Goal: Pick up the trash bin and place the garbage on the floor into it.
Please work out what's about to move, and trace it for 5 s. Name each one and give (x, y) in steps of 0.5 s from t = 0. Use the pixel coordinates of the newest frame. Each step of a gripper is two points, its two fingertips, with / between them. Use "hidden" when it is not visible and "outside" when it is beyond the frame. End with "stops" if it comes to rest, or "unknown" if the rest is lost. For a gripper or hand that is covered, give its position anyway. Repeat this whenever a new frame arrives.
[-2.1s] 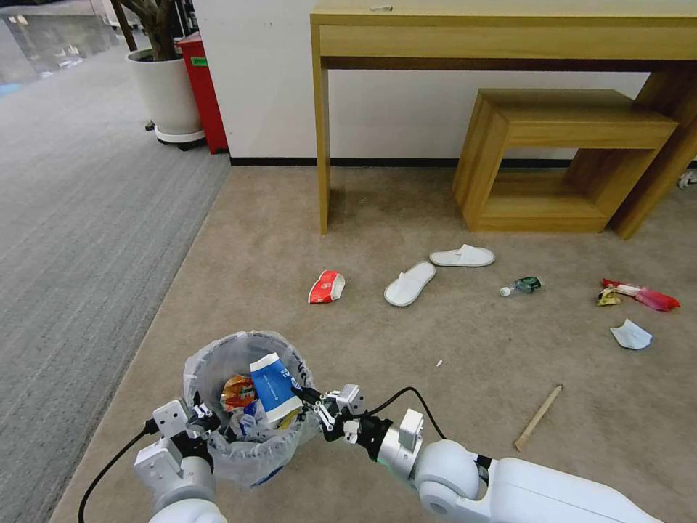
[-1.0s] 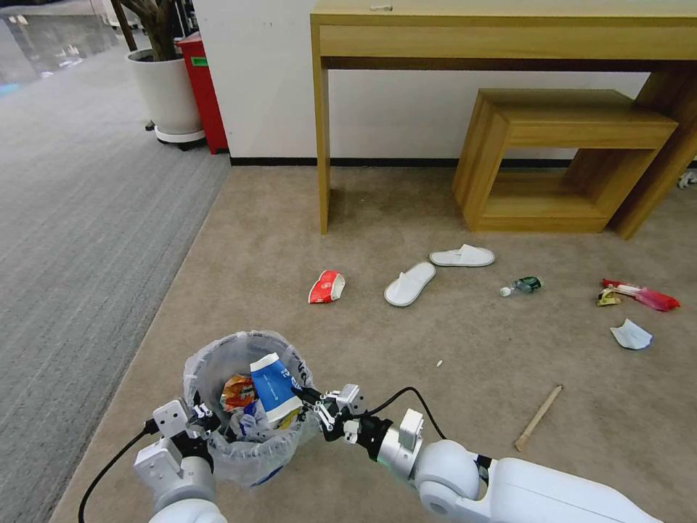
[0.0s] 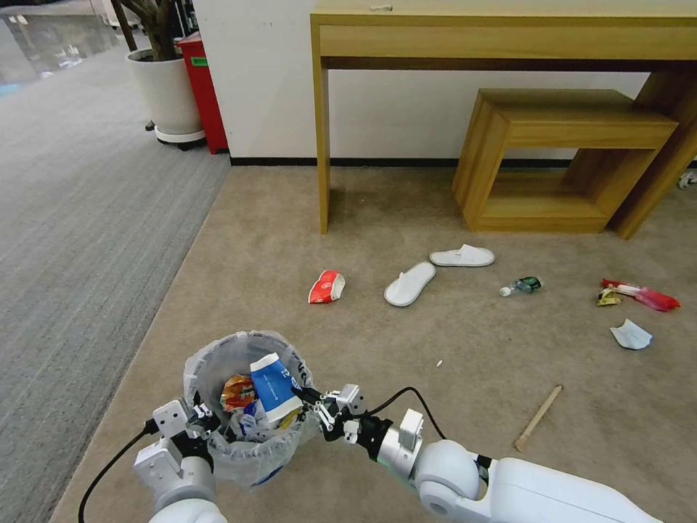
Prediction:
blue paper cup: (276, 387) (276, 387) (276, 387) (276, 387) (276, 384) (281, 368) (259, 395) (250, 389) (248, 388) (251, 391) (250, 395)
robot's left gripper: (197, 396)/(197, 395) (197, 396)/(197, 395) (197, 396)/(197, 395) (197, 396)/(197, 395) (197, 396)/(197, 395) (196, 384)/(197, 384) (197, 382)/(198, 381) (196, 378)/(197, 378) (194, 378)/(194, 377) (201, 381)/(202, 380) (196, 385)/(196, 385)
robot's right gripper: (295, 390)/(295, 390) (295, 390)/(295, 390) (295, 390)/(295, 390) (295, 390)/(295, 390) (295, 390)/(295, 390) (304, 367)/(300, 371) (360, 299)/(332, 316) (372, 281)/(331, 302) (455, 265)/(411, 268) (554, 301)/(509, 285) (599, 363)/(553, 335)

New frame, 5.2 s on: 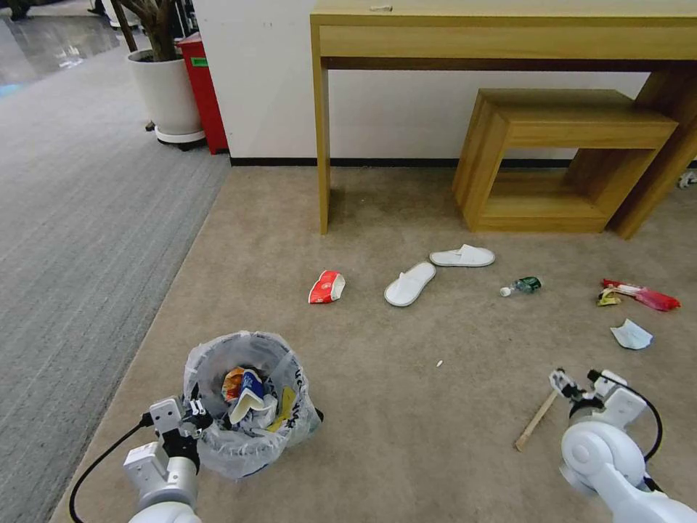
long tan stick: (539, 417) (539, 417) (539, 417) (539, 417) (539, 417) (539, 417) (539, 417) (539, 417) (541, 418) (533, 398) (508, 304)
robot's right gripper: (610, 398)/(562, 368) (606, 435)/(560, 407) (583, 429)/(539, 404) (585, 427)/(541, 402) (583, 433)/(541, 409) (572, 432)/(532, 409) (546, 438)/(512, 416) (539, 438)/(510, 420) (537, 437)/(525, 430) (529, 433)/(529, 433) (502, 327)/(502, 327)

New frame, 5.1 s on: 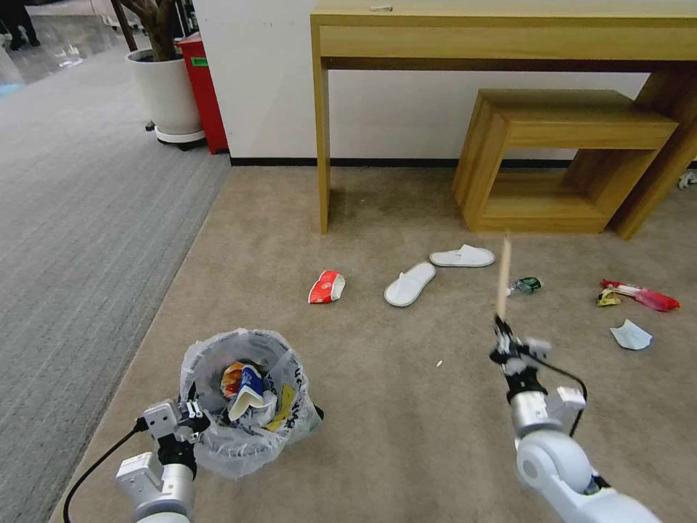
trash bin with plastic liner: (248, 402) (252, 409) (252, 413) (252, 415) (251, 415) (251, 413) (254, 410) (256, 413) (257, 418) (252, 422) (246, 418)
blue paper cup: (248, 392) (253, 400) (256, 404) (258, 407) (259, 409) (262, 405) (265, 401) (264, 404) (261, 410) (252, 414) (244, 410)
long tan stick: (503, 285) (413, 215) (340, 236) (274, 290) (229, 343) (232, 390) (235, 402) (236, 405) (236, 409) (230, 411) (224, 408)
robot's left gripper: (194, 386)/(194, 385) (200, 391)/(200, 391) (195, 397)/(196, 397) (195, 399)/(195, 399) (193, 396)/(194, 396) (197, 393)/(197, 393) (199, 392)/(199, 391) (201, 399)/(202, 399) (203, 401)/(203, 401) (189, 399)/(189, 399) (192, 396)/(192, 396)
robot's right gripper: (492, 309)/(492, 309) (411, 251)/(411, 251) (375, 279)/(375, 279) (299, 313)/(299, 313) (276, 386)/(275, 386) (280, 390)/(275, 403) (288, 370)/(268, 412) (301, 336)/(272, 383) (354, 276)/(317, 306) (474, 274)/(429, 281) (541, 299)/(491, 299)

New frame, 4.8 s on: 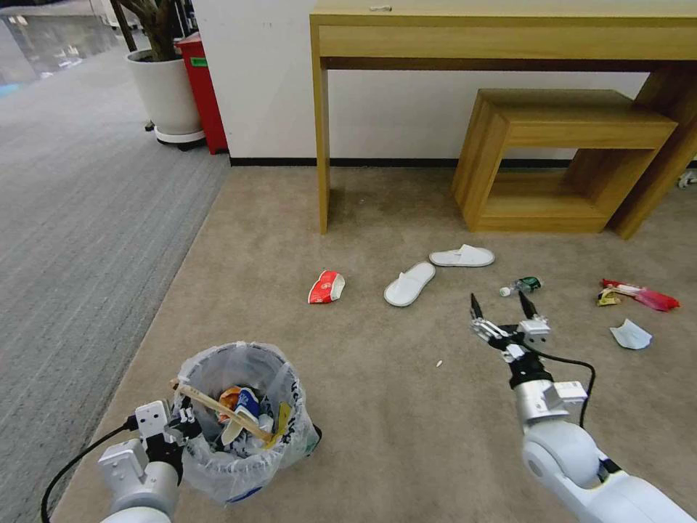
trash bin with plastic liner: (246, 422) (247, 411) (245, 408) (243, 406) (239, 404) (239, 404) (238, 404) (220, 398) (196, 391) (185, 399) (188, 397)
blue paper cup: (243, 414) (247, 402) (246, 400) (244, 397) (239, 395) (239, 395) (238, 395) (223, 390) (200, 384) (191, 394) (196, 393)
long tan stick: (223, 411) (227, 402) (225, 400) (222, 397) (217, 395) (216, 395) (215, 395) (200, 390) (173, 383) (161, 389) (166, 388)
robot's left gripper: (189, 398)/(189, 398) (192, 389)/(192, 389) (188, 386)/(188, 386) (188, 384)/(189, 384) (182, 383)/(182, 383) (181, 383)/(182, 383) (179, 383)/(180, 383) (162, 378)/(163, 378) (132, 373)/(133, 373) (124, 382)/(124, 382) (127, 382)/(127, 382)
robot's right gripper: (522, 294)/(474, 296) (560, 303)/(507, 303) (560, 306)/(508, 305) (556, 305)/(504, 305) (548, 304)/(497, 305) (546, 305)/(495, 306) (543, 305)/(492, 306) (528, 307)/(480, 309) (524, 309)/(476, 311) (520, 310)/(472, 313) (514, 308)/(467, 313)

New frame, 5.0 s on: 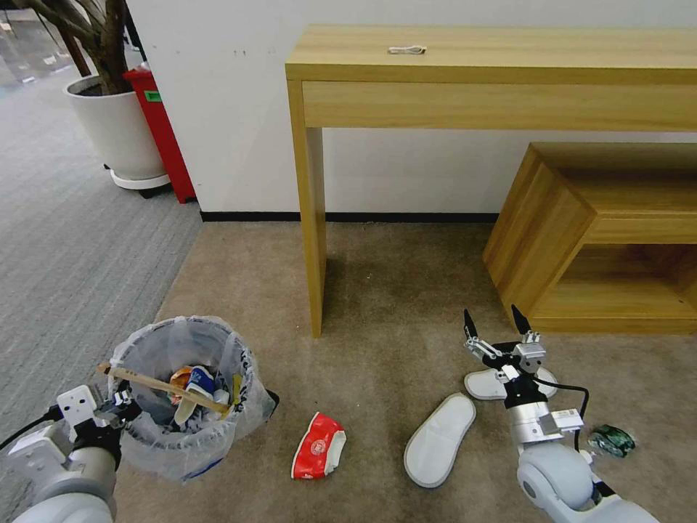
trash bin with plastic liner: (188, 397) (188, 398) (190, 397) (191, 397) (194, 397) (196, 400) (195, 405) (193, 409) stops
blue paper cup: (196, 393) (195, 393) (196, 393) (196, 392) (199, 391) (202, 395) (199, 401) (196, 405) stops
long tan stick: (166, 388) (164, 388) (166, 388) (168, 387) (170, 387) (174, 391) (173, 397) (171, 400) stops
robot's left gripper: (127, 382)/(127, 382) (127, 381)/(127, 381) (128, 378)/(129, 378) (129, 378)/(129, 378) (131, 380)/(131, 380) (137, 383)/(138, 383) (137, 390)/(137, 390) (133, 397)/(133, 397) stops
robot's right gripper: (514, 308)/(467, 313) (506, 312)/(460, 317) (503, 312)/(458, 317) (502, 313)/(456, 318) (473, 325)/(431, 331) (462, 353)/(426, 354) (422, 399)/(388, 400) (412, 434)/(372, 436) (392, 436)/(353, 438) stops

